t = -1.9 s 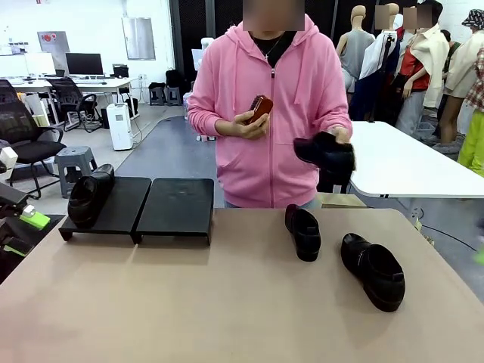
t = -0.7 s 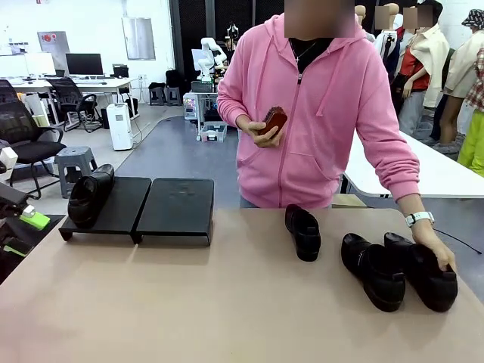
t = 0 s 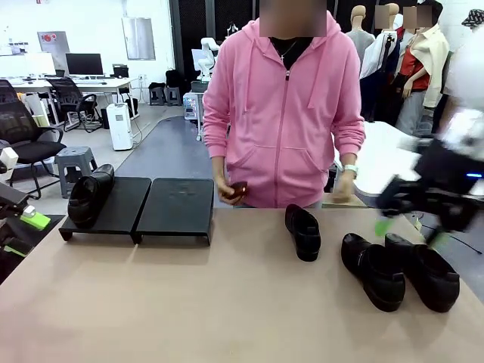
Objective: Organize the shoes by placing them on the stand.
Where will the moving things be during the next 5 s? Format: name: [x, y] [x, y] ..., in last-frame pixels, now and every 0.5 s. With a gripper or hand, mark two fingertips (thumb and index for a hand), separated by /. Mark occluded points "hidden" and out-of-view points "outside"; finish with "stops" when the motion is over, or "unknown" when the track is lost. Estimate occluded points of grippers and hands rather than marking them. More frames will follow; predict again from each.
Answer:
black leather shoe: [304, 232] [304, 232] [304, 232] [304, 232] [302, 232] [300, 233] [306, 229] [319, 222] [345, 242] [304, 256] [227, 269]
hand on the left: [234, 191]/[240, 198] [211, 209]/[207, 218] [211, 209]/[207, 218] [211, 209]/[207, 218] [215, 209]/[211, 218] [222, 209]/[218, 218] [228, 209]/[224, 218] [231, 209]/[228, 217] stops
hand on the right: [334, 198]/[341, 203] [315, 206]/[318, 215] outside outside outside [316, 209]/[320, 216] outside outside outside [315, 209]/[319, 218] [316, 209]/[319, 218]
robot's right gripper: [419, 244]/[372, 232] [363, 233]/[321, 227] [355, 225]/[316, 219] [314, 219]/[285, 216] [301, 238]/[274, 234] [291, 237]/[277, 235] [286, 235]/[284, 235] [301, 221]/[300, 221] [338, 249]/[336, 249] [305, 251]/[303, 251] [207, 264]/[206, 264]

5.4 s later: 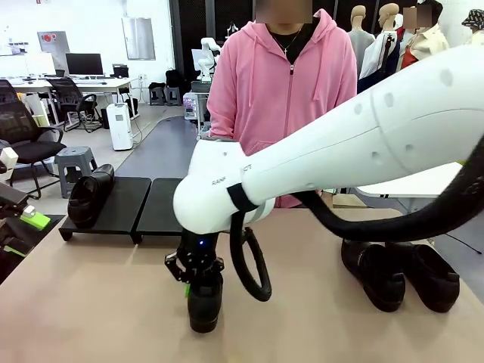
robot's left gripper: [45, 225]/[30, 249] [45, 225]/[30, 249] [45, 225]/[30, 249] [45, 225]/[30, 249] [45, 225]/[30, 249] [45, 225]/[30, 249] [45, 225]/[30, 249] [47, 225]/[31, 250] [174, 260]/[137, 284] [205, 270]/[167, 288] [199, 293]/[161, 296]
robot's right gripper: [189, 294]/[187, 294] [189, 295]/[180, 295] [209, 277]/[180, 275] [322, 238]/[282, 226] [446, 231]/[422, 206] [456, 232]/[435, 207] stops

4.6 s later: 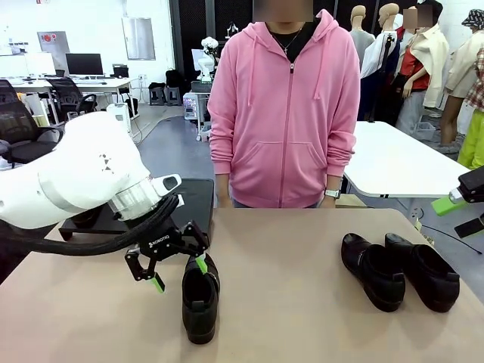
black leather shoe: [200, 296] [200, 296] [200, 296] [199, 291] [196, 283] [164, 228] [161, 229] [152, 212] [135, 182] [133, 180] [131, 185]
hand on the left: [231, 209]/[227, 217] [233, 210]/[229, 218] [239, 210]/[235, 219] [239, 210]/[235, 219] [236, 209]/[231, 218] [229, 207]/[225, 216] [225, 206]/[222, 214] [223, 205]/[220, 213] [221, 204]/[217, 213] [219, 204]/[215, 213] [217, 205]/[213, 213]
hand on the right: [319, 212]/[323, 220] [323, 214]/[326, 222] [327, 213]/[331, 221] [326, 212]/[330, 221] [321, 212]/[325, 220] [314, 211]/[318, 219] [306, 209]/[309, 217] [301, 208]/[305, 216] [298, 208]/[302, 216] [295, 208]/[300, 217] [294, 209]/[298, 218]
robot's left gripper: [204, 271]/[166, 288] [199, 298]/[161, 300] [196, 307]/[165, 309] [191, 305]/[179, 306] [183, 293]/[181, 293] [150, 237]/[148, 237] [145, 237]/[143, 236] [134, 213]/[132, 213] [119, 191]/[117, 191] [119, 189]/[117, 189] [118, 194]/[117, 194]

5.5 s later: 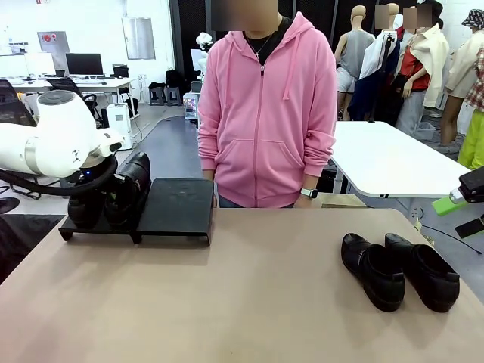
black leather shoe: [128, 190] [125, 200] stops
hand on the left: [216, 206]/[212, 214] [214, 208]/[210, 216] [215, 209]/[211, 218] [219, 210]/[215, 218] [224, 209]/[219, 218] [228, 209]/[223, 217] [228, 209]/[223, 218] [230, 209]/[225, 218] [233, 209]/[229, 218] [238, 209]/[233, 218] [243, 209]/[239, 218]
hand on the right: [293, 210]/[298, 219] [295, 210]/[299, 218] [301, 209]/[306, 218] [307, 210]/[311, 218] [309, 210]/[313, 219] [309, 210]/[312, 219] [309, 210]/[312, 219] [309, 209]/[313, 218] [312, 210]/[316, 218] [318, 211]/[322, 220] [328, 213]/[332, 221]
robot's left gripper: [113, 197]/[111, 196] [116, 193]/[101, 192] [123, 187]/[92, 187] [90, 189]/[56, 196] [21, 206]/outside [26, 209]/[8, 241] [23, 209]/[4, 241] stops
robot's right gripper: [457, 234]/[435, 209] [457, 234]/[435, 209] [457, 234]/[435, 209] [457, 234]/[435, 209] [457, 234]/[435, 209] [457, 234]/[435, 209] [457, 234]/[435, 209] [459, 237]/[434, 214] [462, 227]/[422, 236] [440, 236]/[405, 247] [411, 241]/[378, 247]

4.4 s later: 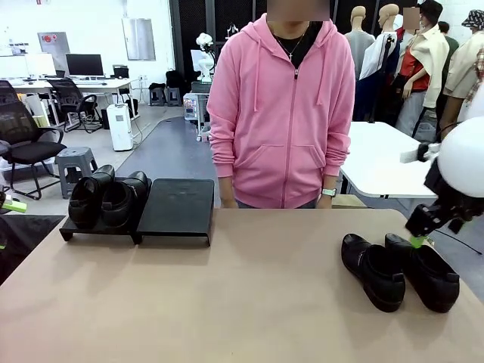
black leather shoe: [375, 271] [375, 271] [375, 271] [375, 271] [375, 271] [386, 268] [405, 263] [423, 259] [312, 266] [222, 273] [223, 283]
hand on the left: [237, 209]/[232, 218] [242, 209]/[238, 218] [242, 209]/[238, 218] [234, 209]/[230, 218] [226, 209]/[222, 218] [222, 209]/[218, 218] [221, 209]/[218, 218] [221, 209]/[217, 218] [223, 209]/[220, 217] stops
hand on the right: [316, 211]/[320, 219] [326, 213]/[330, 221] [330, 215]/[334, 223] [324, 216]/[327, 224] [316, 216]/[320, 225] [313, 216]/[317, 224] [313, 215]/[316, 223] stops
robot's right gripper: [452, 231]/[415, 242] [414, 241]/[380, 247] [406, 248]/[373, 253] [403, 262]/[374, 266] [396, 268]/[382, 270] [391, 267]/[390, 267] [438, 242]/[436, 242] [444, 250]/[442, 250] [292, 245]/[291, 245] [237, 269]/[235, 269] [232, 290]/[230, 290]

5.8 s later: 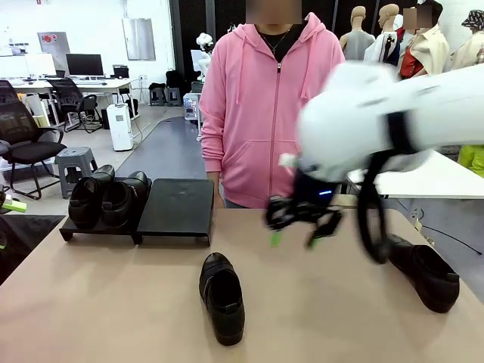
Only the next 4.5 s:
robot's left gripper: [23, 209]/[3, 241] [23, 209]/[3, 241] [23, 209]/[3, 241] [23, 209]/[3, 241] [23, 209]/[3, 241] [35, 206]/[14, 238] [187, 241]/[150, 266] [258, 245]/[223, 266] [262, 256]/[225, 275] [264, 280]/[228, 293]
robot's right gripper: [313, 249]/[279, 243] [464, 249]/[425, 231] outside outside stops

